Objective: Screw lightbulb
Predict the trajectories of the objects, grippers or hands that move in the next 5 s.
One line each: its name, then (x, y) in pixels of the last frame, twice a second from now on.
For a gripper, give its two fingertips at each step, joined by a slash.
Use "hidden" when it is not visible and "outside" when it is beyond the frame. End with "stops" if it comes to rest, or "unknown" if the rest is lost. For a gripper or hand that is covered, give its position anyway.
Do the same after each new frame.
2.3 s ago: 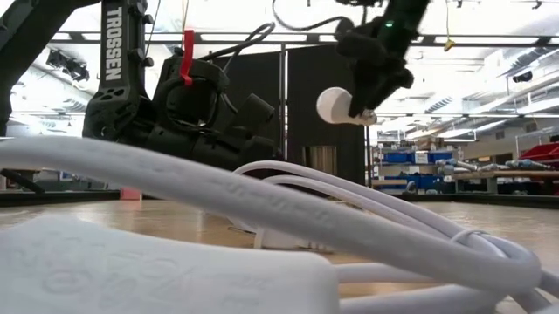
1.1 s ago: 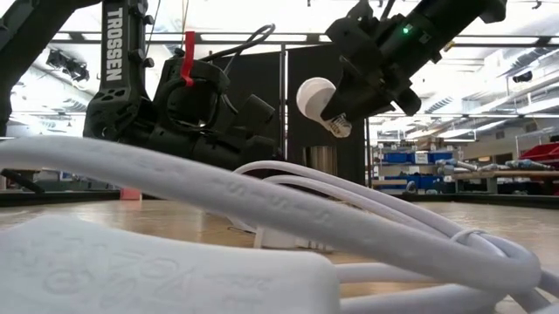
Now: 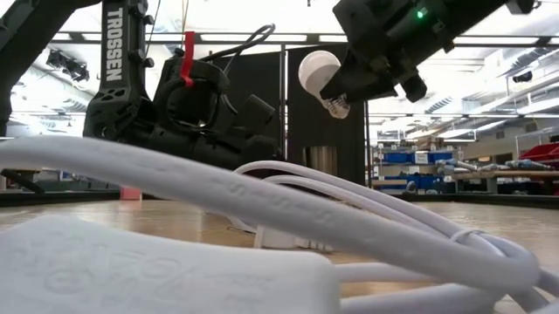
white light bulb: (322, 81) (316, 94) (310, 107) (306, 115) (306, 115) (306, 115) (307, 115) (316, 121) (323, 126) stops
metal lamp base with socket: (320, 188) (327, 188) (334, 188) stops
white power cord with switch: (262, 249) (283, 246) (304, 243) (313, 242) (313, 242) (313, 242) (313, 242) (313, 242) (316, 242) stops
robot's left gripper: (318, 203)/(326, 207) (323, 193)/(334, 194) (333, 187)/(346, 189) (333, 186)/(347, 189) (333, 187)/(347, 191) (333, 188)/(346, 191) (333, 188)/(346, 191) (332, 189)/(346, 192) stops
robot's right gripper: (327, 96)/(337, 102) (331, 98)/(339, 107) (318, 125)/(326, 130) (310, 130)/(319, 135) (310, 130)/(319, 135) (311, 130)/(319, 135) (311, 130)/(319, 135) (320, 132)/(329, 135) (326, 147)/(336, 149) (324, 151)/(335, 153) (328, 148)/(341, 152)

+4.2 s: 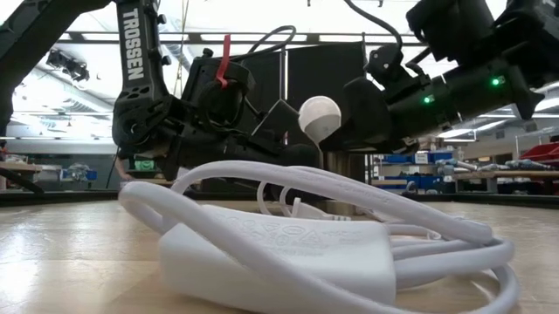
white light bulb: (324, 127) (324, 125) (324, 123) (323, 124) (323, 124) (324, 123) (325, 121) (327, 121) (325, 122) (328, 119) (331, 116)
white power cord with switch: (317, 242) (319, 242) (320, 242) (321, 242) (321, 242) (321, 242) (321, 242) (321, 242) (321, 242) (307, 245) (290, 248)
robot's left gripper: (331, 189)/(345, 192) (331, 191)/(344, 195) (331, 192)/(344, 196) (331, 192)/(344, 196) (331, 192)/(344, 196) (330, 194)/(344, 198) (332, 196)/(344, 202) (332, 193)/(345, 198) (333, 193)/(346, 197) (339, 199)/(350, 203) (346, 202)/(353, 205)
robot's right gripper: (325, 151)/(335, 153) (324, 149)/(335, 151) (327, 146)/(340, 150) (332, 127)/(343, 134) (335, 125)/(346, 132) (337, 127)/(348, 127) (359, 108)/(367, 114) (349, 130)/(358, 132) (337, 134)/(352, 135) (373, 155)/(376, 144) (388, 148)/(387, 143)

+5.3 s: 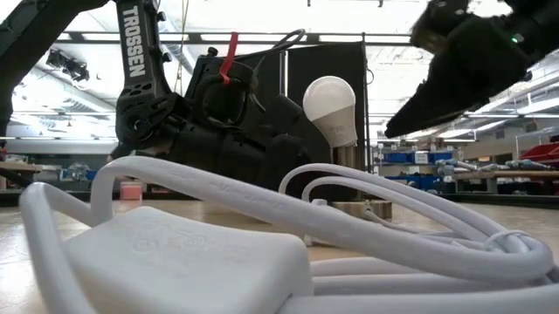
white light bulb: (333, 114) (333, 114) (333, 112) (332, 109) (332, 106) (350, 106) (350, 110) (342, 115) (330, 118) stops
robot's right gripper: (392, 129)/(388, 135) (362, 131)/(362, 131) (333, 140)/(336, 139) (311, 124)/(317, 127) (313, 126)/(318, 128) (328, 128)/(333, 132) (330, 133)/(333, 138) (327, 147)/(329, 151) (347, 142)/(345, 148) (375, 122)/(370, 129) (371, 115)/(363, 120)

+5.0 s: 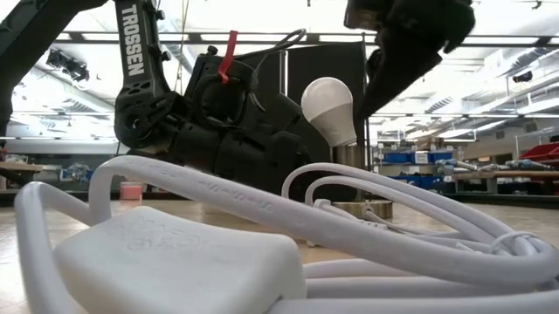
metal lamp base with socket: (349, 190) (349, 190) (349, 190) (349, 190) (349, 190) (349, 190) (349, 190) (345, 189) (340, 187) (334, 185) (331, 185)
white power cord with switch: (278, 251) (278, 251) (278, 251) (278, 251) (278, 251) (278, 251) (276, 250) (289, 247) (325, 241) (354, 234) (362, 231)
robot's left gripper: (344, 206)/(352, 208) (344, 206)/(352, 208) (344, 206)/(352, 208) (344, 206)/(352, 209) (345, 206)/(352, 209) (345, 206)/(353, 209) (344, 205)/(352, 208) (334, 198)/(348, 199) (332, 193)/(349, 192) (322, 191)/(342, 191) (320, 190)/(341, 190)
robot's right gripper: (371, 115)/(363, 120) (358, 111)/(349, 116) (330, 133)/(329, 138) (321, 139)/(323, 141) (318, 119)/(320, 127) (315, 117)/(317, 122) (325, 124)/(328, 129) (329, 143)/(334, 146) (316, 139)/(324, 145) (317, 146)/(328, 153) (313, 145)/(325, 153)

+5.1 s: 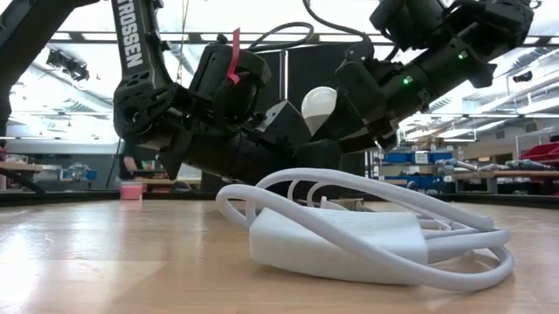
white light bulb: (324, 119) (323, 120) (323, 122) (322, 124) (330, 122) (333, 117) (337, 110) (348, 95) (345, 102) (347, 117) (349, 120)
metal lamp base with socket: (330, 185) (332, 185) (334, 185) (336, 185) (345, 186) stops
white power cord with switch: (363, 231) (366, 232) (369, 233) (372, 234) (379, 240) (380, 242) (379, 245) stops
robot's left gripper: (321, 190)/(341, 190) (321, 192)/(342, 192) (320, 193)/(341, 194) (329, 195)/(348, 197) (338, 198)/(355, 202) (343, 202)/(359, 205) (342, 203)/(359, 206) (345, 195)/(362, 196) (346, 188)/(363, 188) (346, 183)/(364, 182) (342, 191)/(360, 192)
robot's right gripper: (312, 146)/(325, 155) (319, 152)/(330, 159) (344, 155)/(353, 158) (338, 149)/(339, 152) (332, 139)/(330, 145) (312, 130)/(313, 137) (318, 128)/(319, 133) (326, 104)/(327, 113) (314, 115)/(314, 123) (330, 142)/(330, 146) (348, 161)/(346, 165)

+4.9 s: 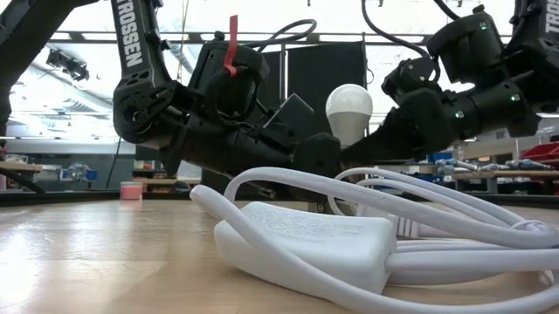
white light bulb: (349, 120) (349, 120) (340, 118) (343, 132) (374, 188) (384, 189) (395, 188) (387, 188) (376, 188) (378, 188) (390, 188)
metal lamp base with socket: (348, 188) (348, 188) (348, 188) (348, 188) (348, 188) (347, 188) (327, 187) (321, 187) stops
white power cord with switch: (376, 245) (376, 245) (376, 245) (376, 245) (376, 245) (376, 245) (360, 242) (354, 242) stops
robot's left gripper: (342, 191)/(360, 191) (342, 192)/(360, 192) (342, 193)/(360, 193) (341, 197)/(359, 198) (341, 200)/(358, 203) (335, 204)/(355, 205) (320, 185)/(349, 190) (312, 143)/(337, 145) (321, 131)/(349, 124) (336, 143)/(366, 133) (369, 169)/(401, 163)
robot's right gripper: (343, 158)/(341, 161) (360, 137)/(355, 146) (369, 131)/(361, 144) (374, 123)/(372, 134) (406, 161)/(402, 161) (389, 161)/(409, 165) (391, 164)/(411, 168) (390, 142)/(411, 147) (400, 133)/(420, 135) (409, 113)/(431, 111) (431, 109)/(454, 108)

